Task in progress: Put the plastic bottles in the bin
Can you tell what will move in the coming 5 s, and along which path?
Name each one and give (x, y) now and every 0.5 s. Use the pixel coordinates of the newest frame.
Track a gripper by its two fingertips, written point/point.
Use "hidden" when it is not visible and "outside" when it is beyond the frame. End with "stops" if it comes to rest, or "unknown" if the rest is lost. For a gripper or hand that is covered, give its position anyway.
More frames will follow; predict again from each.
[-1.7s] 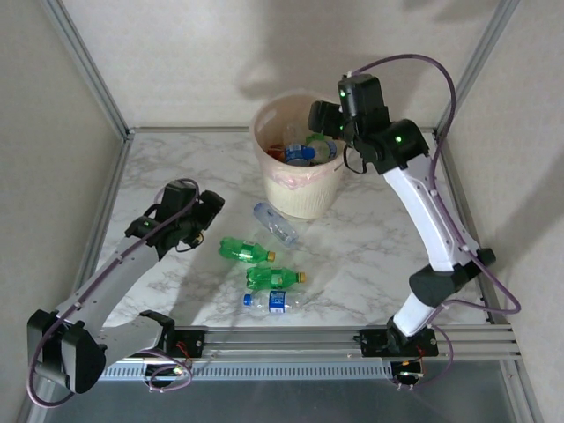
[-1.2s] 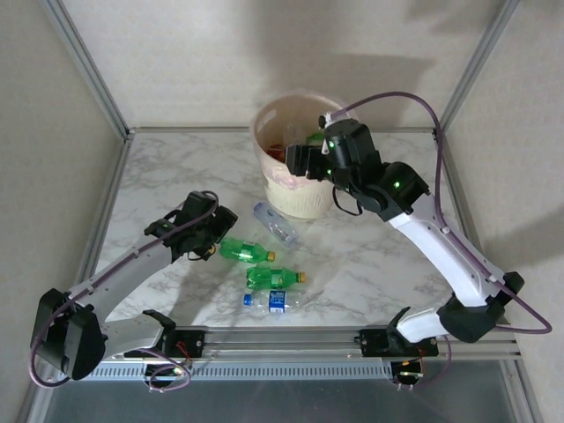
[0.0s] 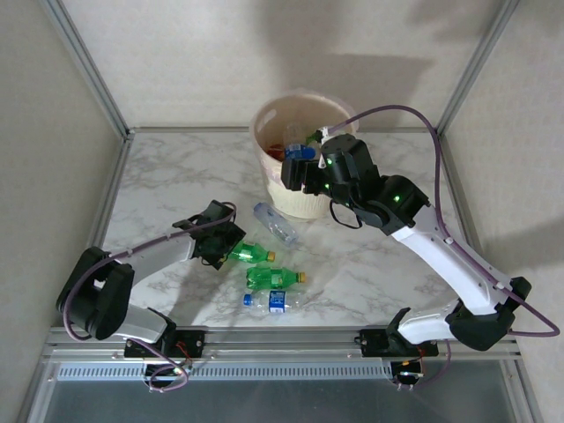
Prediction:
green soda bottle: (246, 251) (246, 252) (247, 239) (249, 207) (251, 176) (255, 165) (259, 159) (314, 104) (323, 98) (319, 111) (317, 126)
robot's left gripper: (224, 257)/(239, 238) (225, 256)/(238, 240) (230, 248)/(240, 233) (235, 197)/(244, 183) (233, 164)/(241, 150) (236, 163)/(242, 148) (233, 165)/(244, 140) (217, 158)/(229, 133) (219, 171)/(231, 150) (215, 175)/(227, 154) (209, 183)/(222, 162)
robot's right gripper: (287, 167)/(316, 167) (288, 170)/(317, 170) (287, 173)/(316, 172) (274, 171)/(304, 165) (264, 184)/(288, 176) (266, 189)/(281, 184) (271, 184)/(280, 181) (317, 126)/(327, 126) (324, 121)/(334, 122) (322, 122)/(338, 123) (333, 113)/(354, 116)

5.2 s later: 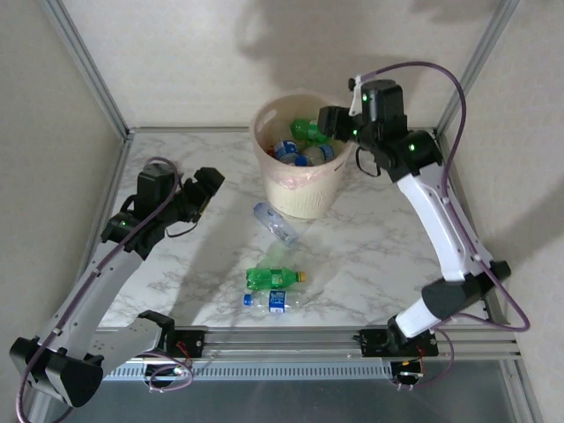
clear bluish bottle: (276, 224) (276, 224) (276, 224) (276, 224) (275, 223) (274, 223) (272, 222) (257, 221) (259, 158) (292, 99) (296, 129)
robot's left gripper: (208, 198)/(221, 178) (210, 243)/(224, 223) (211, 246)/(224, 225) (213, 243)/(226, 222) (214, 241)/(229, 220) (213, 240)/(228, 219) (213, 239)/(228, 219) (199, 223)/(214, 201) (177, 190)/(190, 163) (190, 202)/(205, 177) (190, 203)/(206, 179)
robot's right gripper: (323, 116)/(345, 118) (269, 209)/(292, 198) (273, 256)/(299, 242) (285, 243)/(313, 237) (281, 242)/(305, 237) (277, 238)/(297, 234) (278, 238)/(291, 235) (268, 239)/(280, 234) (272, 187)/(286, 184) (298, 130)/(313, 132) (289, 138)/(312, 143)

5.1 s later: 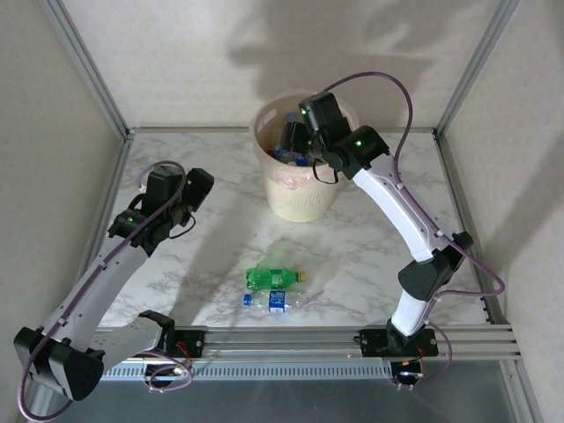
green soda bottle: (274, 278) (274, 278) (274, 278) (274, 278) (275, 276) (277, 273) (281, 268) (282, 262) (286, 210) (314, 123) (329, 110)
robot's left gripper: (190, 203)/(206, 179) (196, 223)/(211, 201) (204, 236)/(219, 214) (209, 245)/(224, 224) (208, 247)/(223, 226) (207, 249)/(223, 228) (209, 246)/(226, 227) (212, 236)/(230, 217) (216, 220)/(235, 202) (217, 214)/(237, 197) (216, 213)/(236, 196)
robot's right gripper: (289, 137)/(312, 142) (265, 192)/(292, 182) (271, 267)/(294, 249) (270, 278)/(293, 259) (267, 286)/(287, 265) (267, 275)/(287, 257) (273, 275)/(291, 262) (275, 268)/(291, 258) (271, 220)/(289, 214) (307, 113)/(328, 116) (324, 106)/(344, 110)

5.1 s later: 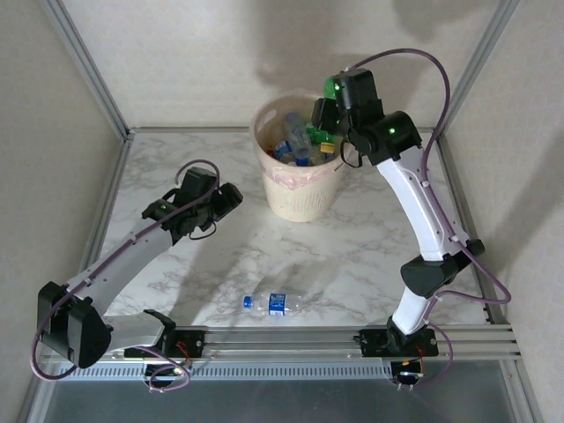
green soda bottle: (330, 112) (327, 123) (324, 133) (321, 143) stops
clear bottle with blue label: (273, 304) (273, 304) (273, 304) (273, 304) hidden hidden hidden hidden (269, 294) (264, 222) (283, 124)
robot's left gripper: (215, 213)/(235, 196) (212, 214)/(233, 197) (211, 214)/(232, 198) (221, 216)/(243, 204) (255, 263)/(281, 271) (267, 284)/(293, 307) (275, 288)/(296, 315) (269, 283)/(289, 303) (267, 284)/(281, 296) (265, 222)/(285, 228) (279, 94)/(301, 87)
robot's right gripper: (322, 111)/(342, 115) (319, 121)/(338, 125) (317, 119)/(343, 124) (329, 116)/(356, 124) (342, 139)/(372, 150) (342, 153)/(373, 165) (345, 156)/(376, 168) (343, 157)/(373, 169) (344, 157)/(373, 168) (352, 147)/(381, 158) (353, 142)/(380, 153)

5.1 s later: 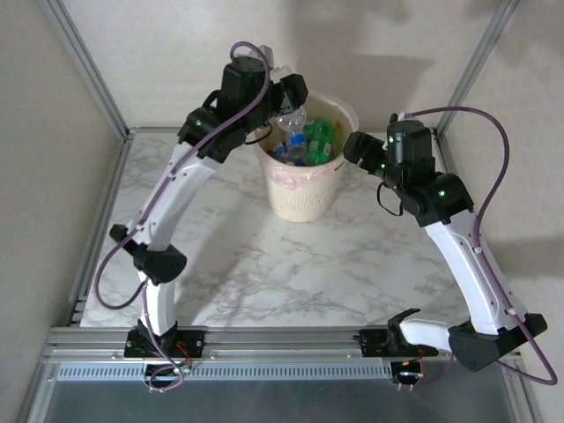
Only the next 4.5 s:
clear bottle with blue label: (288, 104) (267, 103) (267, 119) (269, 133) stops
robot's left gripper: (280, 92)/(301, 84) (258, 93)/(278, 85) (258, 103)/(287, 93) (264, 100)/(280, 93) (272, 107)/(287, 100) (270, 101)/(298, 85) (173, 115)/(208, 98) (143, 227)/(172, 212) (146, 211)/(175, 198) (149, 210)/(179, 198)
robot's right gripper: (353, 141)/(381, 153) (366, 143)/(394, 156) (361, 143)/(389, 155) (356, 139)/(384, 150) (357, 140)/(386, 150) (361, 137)/(392, 149) (388, 170)/(420, 186) (403, 219)/(431, 236) (390, 201)/(420, 210) (384, 199)/(414, 205)

